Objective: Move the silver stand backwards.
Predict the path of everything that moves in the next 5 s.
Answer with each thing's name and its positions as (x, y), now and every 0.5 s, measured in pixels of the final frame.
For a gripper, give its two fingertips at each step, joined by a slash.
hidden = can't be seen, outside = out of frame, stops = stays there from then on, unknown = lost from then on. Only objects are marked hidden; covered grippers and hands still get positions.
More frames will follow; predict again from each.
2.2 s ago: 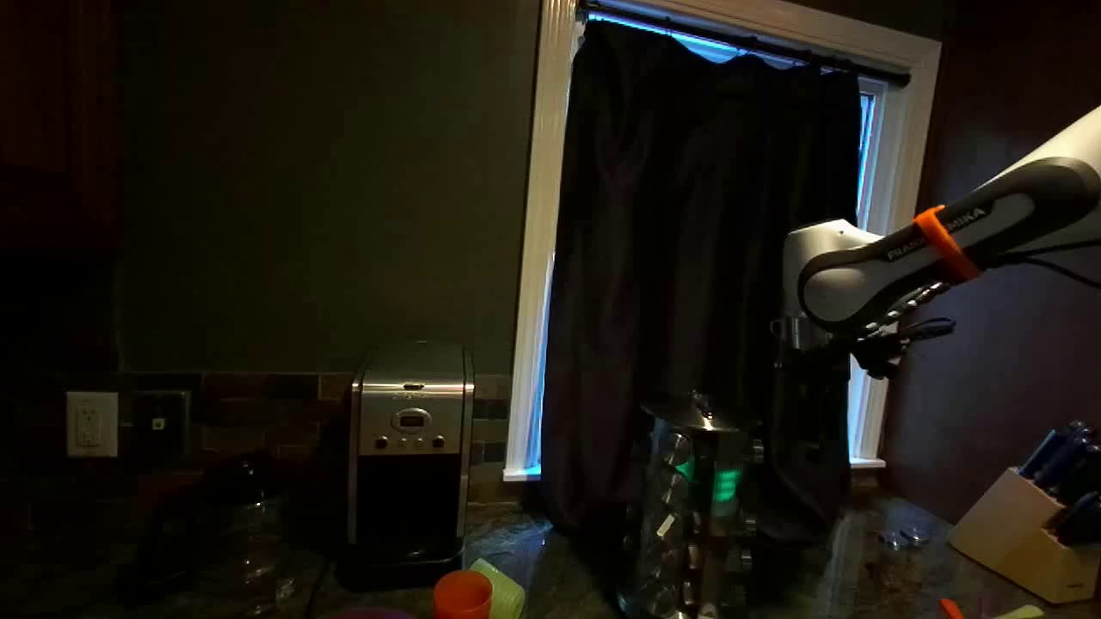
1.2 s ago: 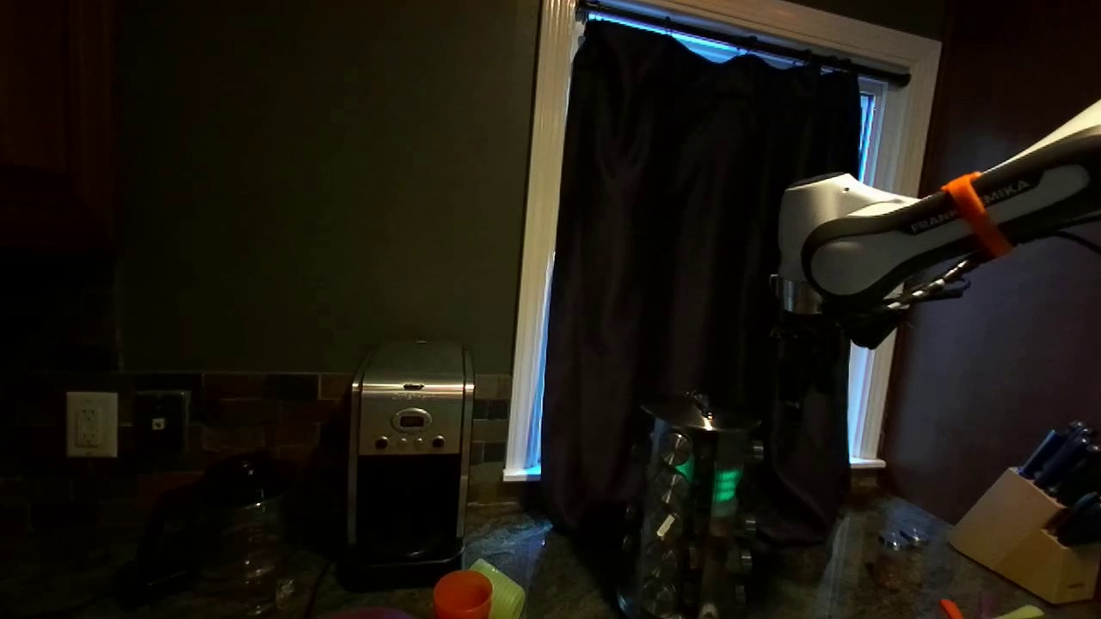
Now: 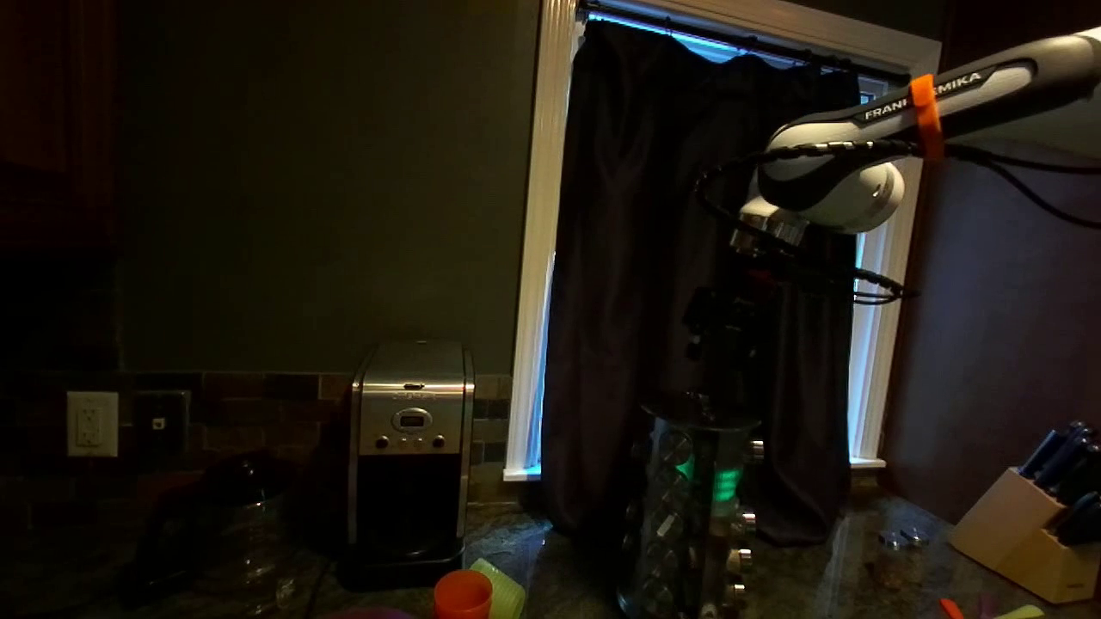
gripper: (736, 370)/(695, 362) (728, 373)/(699, 349) (727, 396)/(708, 362) (720, 392)/(701, 354) (707, 387)/(692, 340) (709, 393)/(693, 347) (704, 401)/(685, 355) (699, 402)/(680, 354) (688, 401)/(673, 362) (683, 401)/(678, 390) (680, 401)/(678, 395)

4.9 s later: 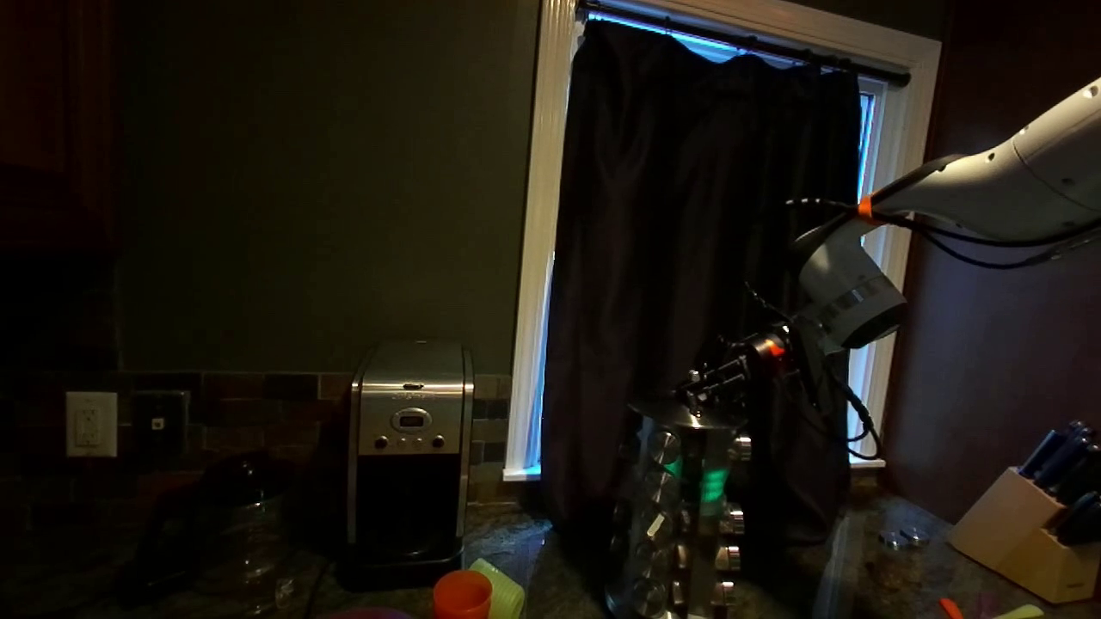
silver spice rack stand: (680, 521) (658, 518) (639, 515) (620, 509) (593, 499) (580, 491) (571, 480) (561, 476) (547, 476) (538, 475) (533, 474)
gripper: (681, 401)/(679, 395) (667, 402)/(665, 396) (645, 402)/(643, 396) (626, 395)/(624, 389) (599, 390)/(597, 385) (583, 385)/(581, 379) (577, 376)/(575, 371) (565, 375)/(563, 370) (550, 375)/(548, 369) (543, 373)/(541, 368) (540, 373)/(537, 367)

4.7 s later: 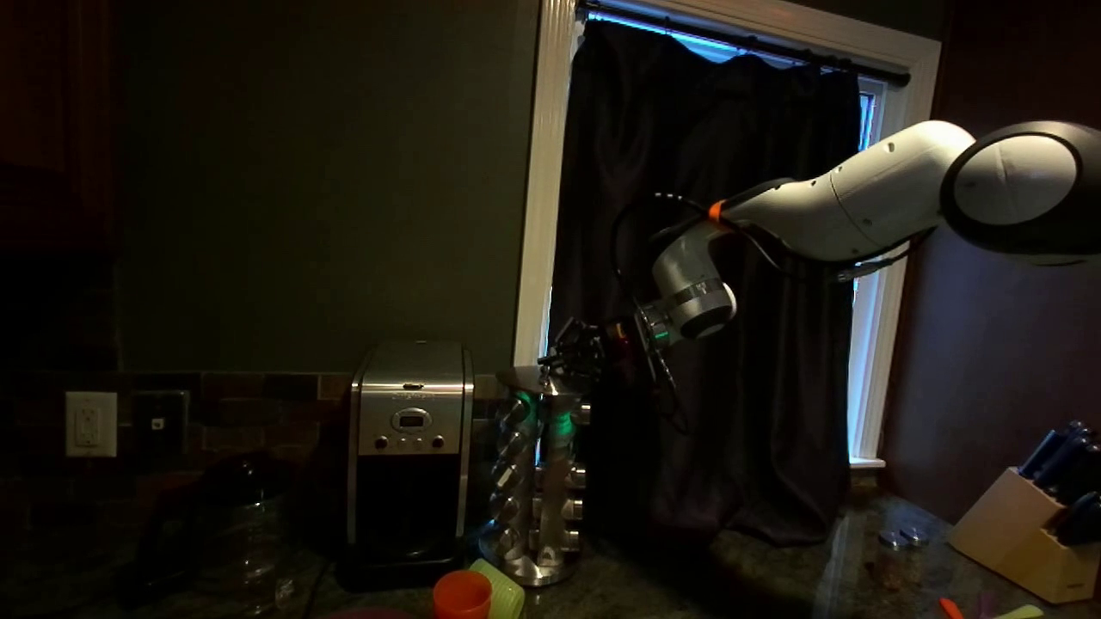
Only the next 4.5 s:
gripper: (541, 373)/(539, 367) (537, 373)/(531, 356) (540, 372)/(525, 333) (540, 371)/(521, 331) (540, 371)/(518, 333) (553, 372)/(532, 331) (571, 374)/(550, 332) (608, 379)/(576, 344) (684, 390)/(645, 368) (712, 393)/(675, 380)

